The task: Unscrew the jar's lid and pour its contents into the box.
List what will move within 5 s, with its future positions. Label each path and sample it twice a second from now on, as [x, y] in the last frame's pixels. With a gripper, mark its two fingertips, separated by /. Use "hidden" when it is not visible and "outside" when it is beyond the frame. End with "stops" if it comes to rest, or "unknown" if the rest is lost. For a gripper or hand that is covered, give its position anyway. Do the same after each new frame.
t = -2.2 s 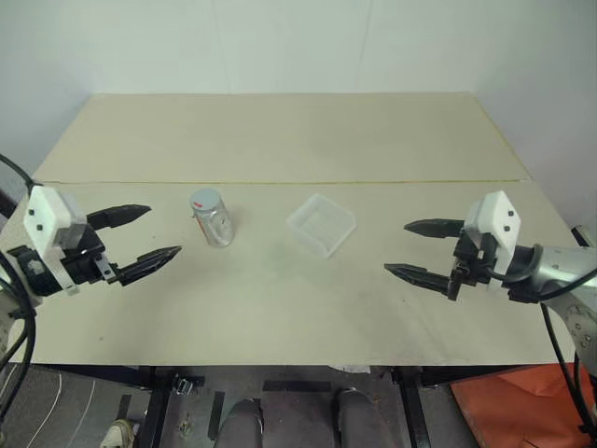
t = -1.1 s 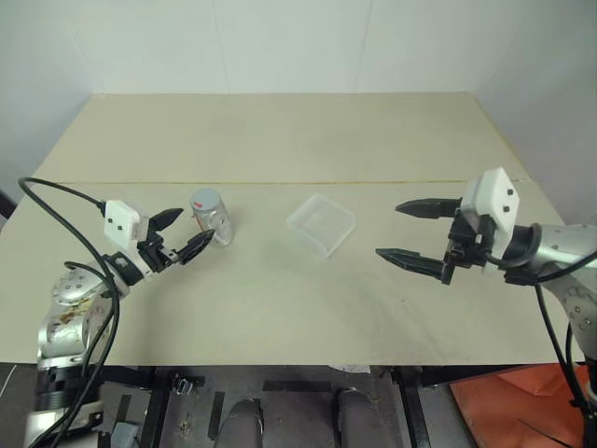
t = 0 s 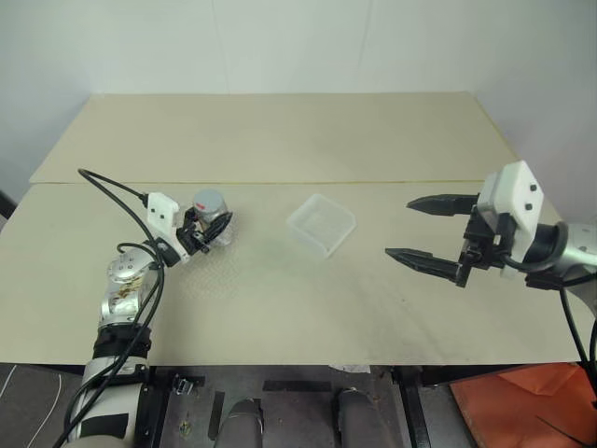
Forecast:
silver jar: [215, 221] [235, 218] [284, 211] [299, 208] [293, 217] [288, 224] [284, 220] [284, 208] [284, 207] [269, 215] [271, 212]
grey lid with red mark: [208, 201] [230, 195] [281, 184] [296, 180] [291, 187] [285, 193] [282, 189] [281, 179] [280, 178] [264, 186] [267, 183]
left gripper: [209, 201]/[232, 213] [233, 195]/[253, 214] [286, 189]/[303, 212] [301, 187]/[316, 212] [296, 193]/[311, 224] [292, 198]/[307, 230] [288, 196]/[303, 224] [289, 187]/[303, 211] [288, 187]/[301, 213] [272, 193]/[288, 221] [274, 191]/[291, 216]
right gripper: [407, 205]/[384, 250] [388, 187]/[366, 234] [323, 154]/[299, 197] [298, 156]/[275, 192] [281, 167]/[272, 204] [282, 174]/[278, 221] [290, 165]/[279, 215] [289, 148]/[265, 190] [278, 155]/[253, 192] [307, 150]/[281, 185] [307, 138]/[282, 179]

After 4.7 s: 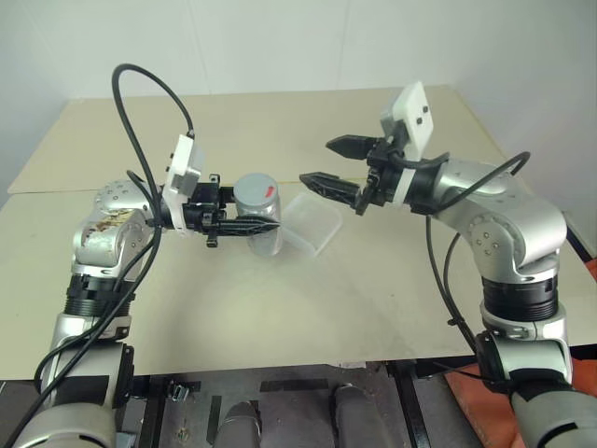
silver jar: [261, 219] [274, 210] [274, 208] [269, 209] [275, 209] [279, 209] [276, 208] [272, 207] [272, 209] stops
grey lid with red mark: [256, 190] [271, 180] [271, 177] [265, 178] [271, 180] [277, 179] [273, 178] [269, 178] [269, 180] stops
left gripper: [264, 196]/[281, 224] [278, 189]/[294, 212] [278, 187]/[294, 211] [272, 187]/[289, 212] [278, 189]/[294, 214] [283, 188]/[298, 214] [280, 188]/[295, 213] [276, 186]/[292, 211] [276, 188]/[292, 214] stops
right gripper: [326, 145]/[299, 177] [298, 138]/[274, 181] [284, 147]/[261, 188] [307, 150]/[283, 187] [300, 152]/[275, 192] [278, 149]/[253, 190] [282, 152]/[257, 193] [295, 155]/[270, 196] [300, 160]/[279, 204] [282, 157]/[259, 199] [270, 162]/[251, 196]

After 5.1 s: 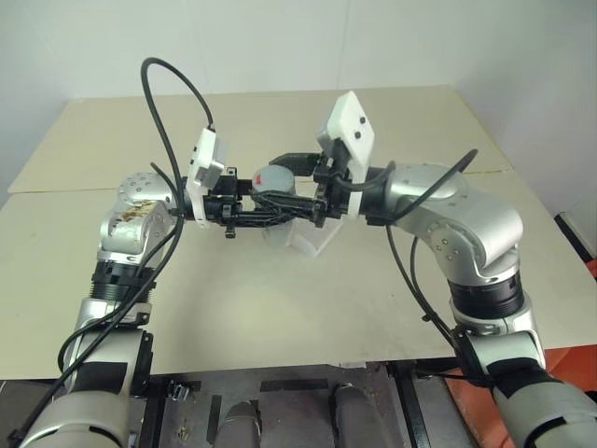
silver jar: [276, 211] [265, 203] [250, 195] [243, 170] [267, 149] [311, 162] [304, 140] [260, 170] [265, 153] [316, 156] [320, 151]
grey lid with red mark: [273, 181] [315, 175] [367, 168] [382, 249] [390, 252] hidden hidden hidden hidden [393, 252] [396, 252]
left gripper: [280, 189]/[296, 217] [267, 183]/[284, 208] [252, 175]/[271, 198] [239, 152]/[262, 167] [261, 140]/[283, 133] [317, 162]/[331, 164] [306, 136]/[324, 133] [251, 160]/[275, 164] [250, 144]/[271, 140] [325, 160]/[337, 161] [329, 155]/[341, 156]
right gripper: [269, 163]/[250, 196] [312, 160]/[292, 186] [368, 155]/[345, 174] [381, 237]/[357, 246] [392, 212]/[366, 232] [374, 213]/[352, 243] [373, 212]/[351, 244] [373, 213]/[349, 243] [368, 213]/[346, 243] [368, 205]/[344, 237] [373, 203]/[348, 234]

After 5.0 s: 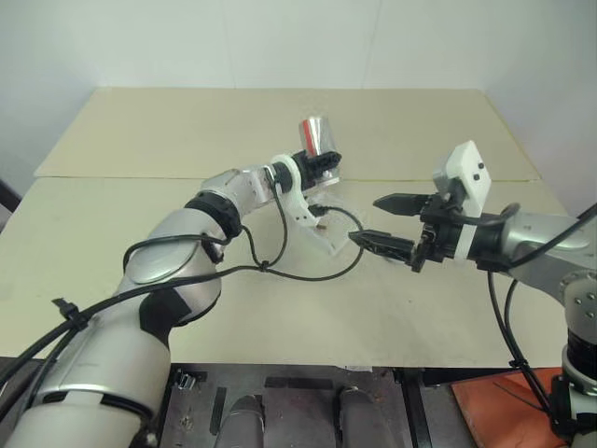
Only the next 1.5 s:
silver jar: [320, 151] [291, 171] [261, 190] [242, 204]
left gripper: [329, 155]/[341, 156] [293, 168]/[311, 171] [256, 181]/[280, 187] [229, 189]/[263, 206]

